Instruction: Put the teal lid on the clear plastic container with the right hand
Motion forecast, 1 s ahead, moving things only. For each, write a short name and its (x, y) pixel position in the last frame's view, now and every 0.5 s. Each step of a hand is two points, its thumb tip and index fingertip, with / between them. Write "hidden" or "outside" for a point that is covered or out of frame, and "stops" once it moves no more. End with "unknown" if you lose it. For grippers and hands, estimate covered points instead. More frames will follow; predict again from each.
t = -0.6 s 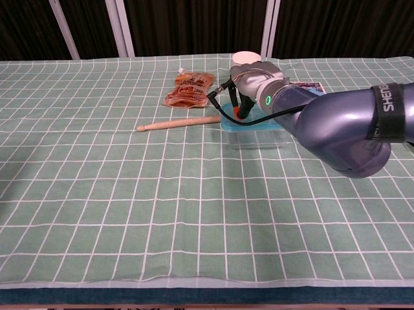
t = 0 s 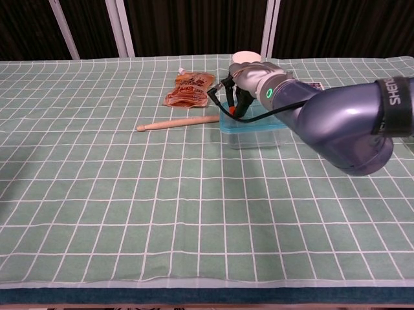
right robot hand: (235, 116)/(232, 111) (271, 68)/(265, 27) outside

